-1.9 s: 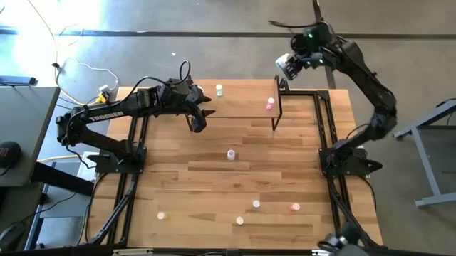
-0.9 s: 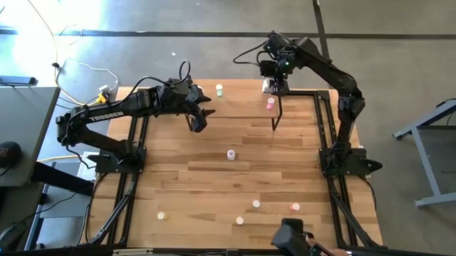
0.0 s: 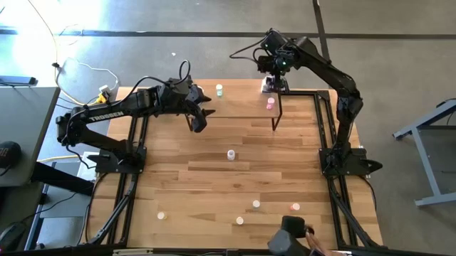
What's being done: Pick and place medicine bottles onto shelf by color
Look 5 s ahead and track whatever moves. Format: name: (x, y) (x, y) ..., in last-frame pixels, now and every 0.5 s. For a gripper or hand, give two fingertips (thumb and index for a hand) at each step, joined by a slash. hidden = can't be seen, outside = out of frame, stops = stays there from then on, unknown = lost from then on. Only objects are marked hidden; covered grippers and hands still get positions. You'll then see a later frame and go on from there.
small orange bottle with white cap: (239, 221) (239, 221) (239, 221) (239, 221) (239, 221) (239, 221) (239, 221) (239, 221) (239, 220) (244, 206) (245, 150)
robot's left gripper: (211, 101)/(215, 111) (212, 103)/(216, 115) (219, 122)/(220, 135) (231, 160)/(228, 174) (238, 189)/(235, 204) (243, 206)/(239, 220) (243, 213)/(239, 227) (244, 214)/(241, 227) (242, 219)/(241, 224) (247, 203)/(246, 208) (253, 147)/(254, 153)
robot's right gripper: (267, 83)/(269, 72) (265, 70)/(271, 60) (270, 73)/(278, 64) (266, 81)/(274, 71) (263, 79)/(271, 69) (263, 78)/(271, 68) (263, 78)/(271, 69) (263, 78)/(271, 69) (263, 78)/(271, 69) (270, 77)/(279, 68) (274, 79)/(282, 70)

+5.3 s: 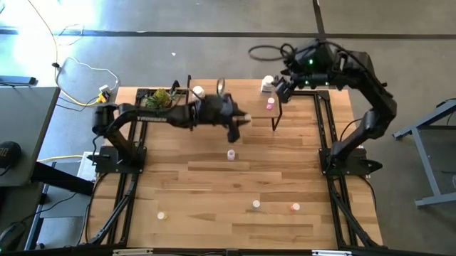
small orange bottle with white cap: (247, 117) (238, 93) hidden hidden (234, 102) stops
hand on the left: outside (201, 252)/(197, 242) (203, 253)/(199, 245) (203, 254)/(199, 248) (202, 254)/(198, 248) (198, 253)/(193, 246) (192, 255)/(187, 249) outside outside outside outside
robot's left gripper: (249, 116)/(250, 121) (240, 86)/(242, 91) (237, 90)/(239, 94) (235, 97)/(237, 101) (235, 98)/(237, 103) (234, 92)/(238, 101) (224, 87)/(228, 97) (217, 99)/(221, 109) (219, 129)/(222, 138) (219, 149)/(222, 159) (217, 157)/(220, 167)
robot's right gripper: (272, 84)/(281, 74) (275, 92)/(286, 82) (263, 97)/(274, 88) (262, 96)/(274, 87) (262, 97)/(273, 88) (261, 101)/(272, 91) (266, 123)/(275, 113) (274, 155)/(282, 145) (288, 182)/(294, 171) (298, 207)/(300, 195) (297, 210)/(299, 198)

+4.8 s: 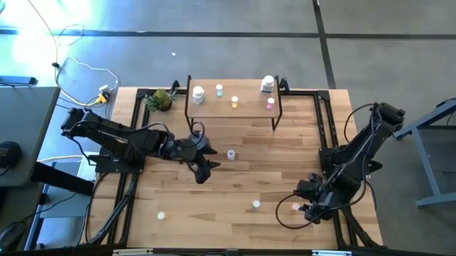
small coral-red bottle with white cap: (295, 207) (295, 207) (295, 207) (289, 208) (266, 178) (255, 123) (259, 87) hidden hidden hidden (255, 107)
robot's left gripper: (217, 153)/(220, 164) (216, 161)/(218, 172) (216, 160)/(219, 171) (214, 150)/(217, 160) (214, 134)/(218, 144) (213, 123)/(217, 133) (212, 119)/(216, 129) stops
robot's right gripper: (299, 209)/(301, 197) (295, 211)/(297, 199) (294, 209)/(295, 203) (288, 209)/(289, 204) (266, 180)/(266, 175) (255, 126)/(257, 121) (258, 88)/(262, 85) (254, 99)/(257, 95) (252, 109)/(255, 106) stops

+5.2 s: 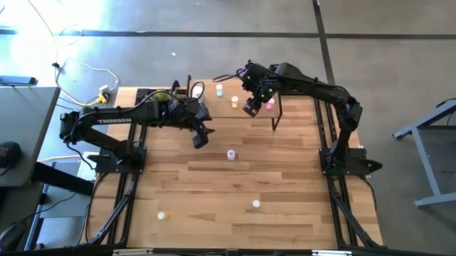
pale lavender-white bottle: (231, 155) (231, 155) (231, 155) (231, 155) (231, 155) (231, 155) (231, 155) (225, 143) (211, 116) (197, 87) (192, 74)
robot's left gripper: (211, 120)/(214, 130) (212, 123)/(215, 132) (218, 135)/(221, 146) (225, 144)/(227, 155) (230, 149)/(232, 159) (232, 150)/(234, 160) (232, 151)/(233, 157) (228, 147)/(229, 153) (215, 118)/(218, 124) (193, 75)/(198, 81) (188, 69)/(192, 74)
robot's right gripper: (250, 106)/(255, 100) (249, 91)/(254, 84) (255, 74)/(261, 66) (258, 76)/(264, 68) stops

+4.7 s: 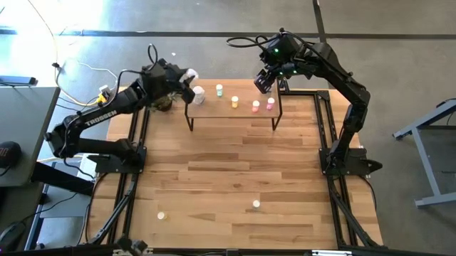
pale lavender-white bottle: (191, 75) (192, 73) (197, 80) (197, 83) stops
robot's left gripper: (190, 70)/(194, 75) (190, 69)/(195, 73) (196, 76)/(199, 80) (196, 79)/(199, 84) (194, 77)/(200, 84) (190, 67)/(196, 75) (189, 84)/(194, 94) (189, 113)/(193, 122) (187, 138)/(191, 148) (181, 153)/(185, 163) (179, 161)/(183, 171)
robot's right gripper: (258, 76)/(265, 69) (258, 75)/(265, 69) (257, 75)/(264, 69) (257, 75)/(264, 69) (257, 75)/(264, 69) (257, 87)/(264, 80) (256, 117)/(261, 109) (254, 155)/(257, 146) (259, 189)/(258, 179) (261, 209)/(258, 198) (258, 209)/(255, 199)

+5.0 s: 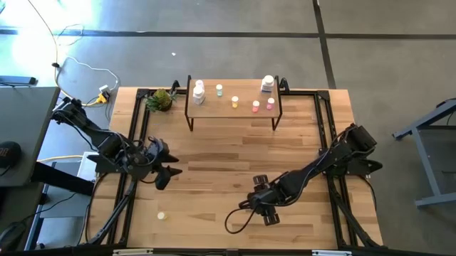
robot's right gripper: (258, 209)/(255, 199) (257, 209)/(255, 199) (256, 206)/(254, 201) (257, 208)/(255, 202) (257, 209)/(256, 203) (257, 208)/(256, 204) (252, 198)/(251, 195) stops

